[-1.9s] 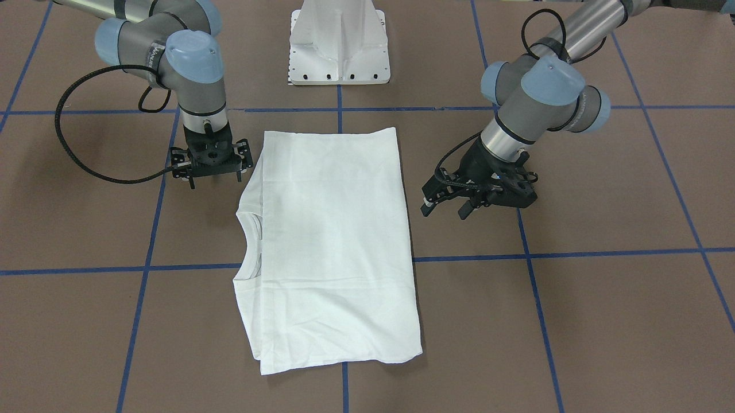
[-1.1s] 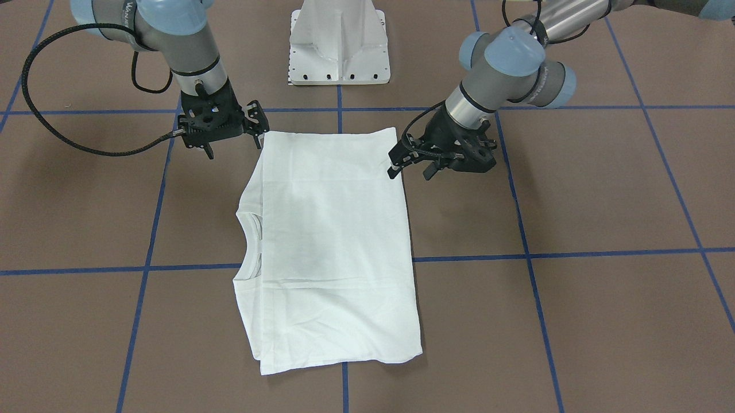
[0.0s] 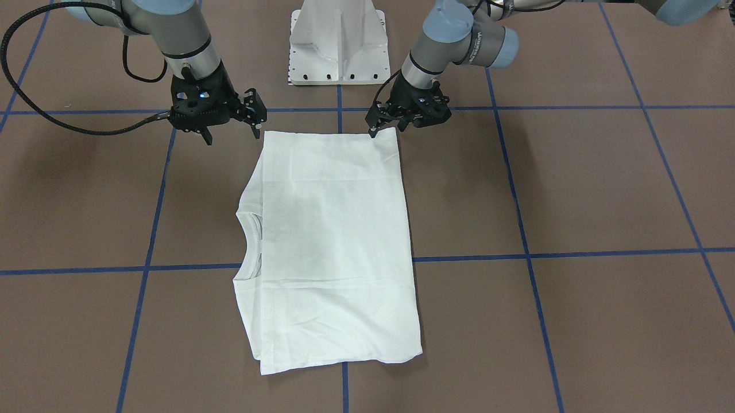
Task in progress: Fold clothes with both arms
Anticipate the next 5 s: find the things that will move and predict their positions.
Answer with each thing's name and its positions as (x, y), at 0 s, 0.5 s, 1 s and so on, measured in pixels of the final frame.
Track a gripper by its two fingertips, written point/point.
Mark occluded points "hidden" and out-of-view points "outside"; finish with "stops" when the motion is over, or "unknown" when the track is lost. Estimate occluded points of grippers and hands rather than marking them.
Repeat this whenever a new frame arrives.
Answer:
robot's left gripper: (398, 131)/(371, 136) (393, 134)/(372, 138) (392, 136)/(374, 139) (387, 138)/(377, 140) (382, 138)/(381, 139) (381, 138)/(380, 138) (377, 136)/(376, 136) (375, 135)/(374, 135) stops
robot's right gripper: (257, 137)/(213, 143) (256, 138)/(212, 144) (255, 141)/(211, 146) (254, 142)/(211, 147) (254, 144)/(210, 148) (264, 139)/(221, 140) (289, 131)/(254, 121) (291, 146)/(264, 127) stops

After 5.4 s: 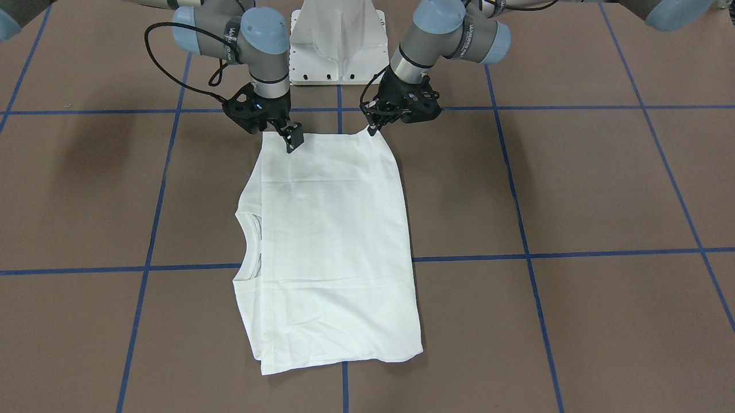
white T-shirt: (330, 250) (330, 250) (329, 250) (328, 247) (326, 243) (324, 240) (330, 204) (333, 187) (335, 174) (336, 172) (336, 188)
robot's left gripper: (371, 135)/(370, 135) (372, 136)/(371, 136) (372, 136)/(371, 137) (372, 136)/(371, 136) (371, 135)/(370, 135) (368, 122)/(367, 123) (370, 85)/(369, 85) (375, 51)/(374, 51) (379, 49)/(377, 50) (382, 90)/(381, 90) (398, 129)/(397, 129)
robot's right gripper: (290, 151)/(264, 131) (289, 150)/(267, 133) (289, 150)/(269, 135) (282, 144)/(280, 143) (284, 143)/(282, 142) (286, 135)/(285, 134) (294, 105)/(292, 105) (304, 66)/(302, 65) (299, 80)/(297, 79) (293, 113)/(291, 112) (287, 143)/(285, 142)

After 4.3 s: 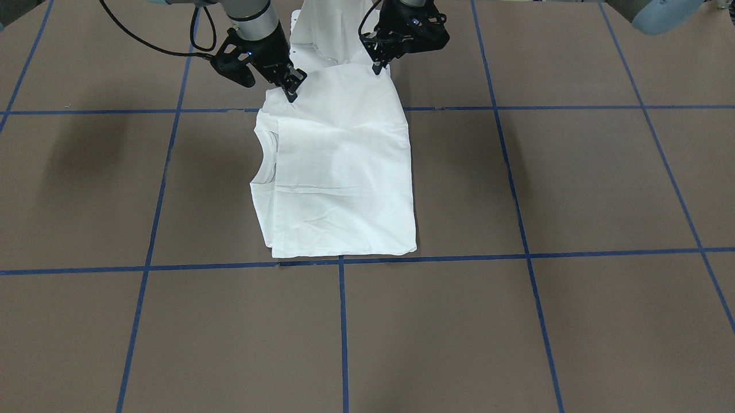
white T-shirt: (336, 165) (336, 182) (336, 195) (336, 201) (336, 207) (336, 212) stops
robot's left gripper: (377, 73)/(376, 74) (396, 114)/(394, 114) (398, 146)/(397, 147) (405, 164)/(404, 164) (404, 189)/(403, 189) (406, 205)/(405, 205) (401, 208)/(400, 208) (419, 209)/(399, 218) (446, 219)/(421, 232) (475, 226)/(445, 241) (479, 225)/(447, 241)
robot's right gripper: (293, 100)/(292, 99) (291, 132)/(289, 131) (291, 162)/(289, 161) (299, 185)/(298, 184) (297, 199)/(295, 198) (297, 217)/(295, 216) (294, 224)/(291, 222) (307, 234)/(279, 217) (328, 214)/(294, 199) (340, 204)/(301, 199) (342, 222)/(303, 221)

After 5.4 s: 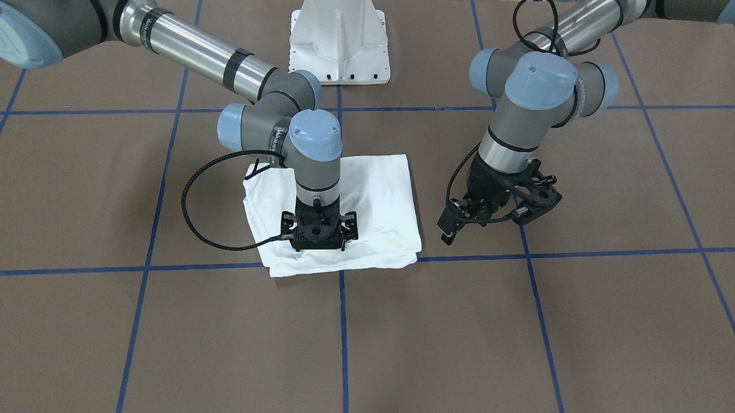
robot's left gripper: (479, 225)/(447, 242) (490, 230)/(456, 244) (564, 244)/(523, 251) (691, 247)/(640, 243) outside/(731, 199) outside outside outside stops
robot's right gripper: (341, 248)/(300, 248) (335, 267)/(291, 268) (254, 283)/(205, 288) (101, 264)/(42, 272) outside outside outside outside outside outside outside

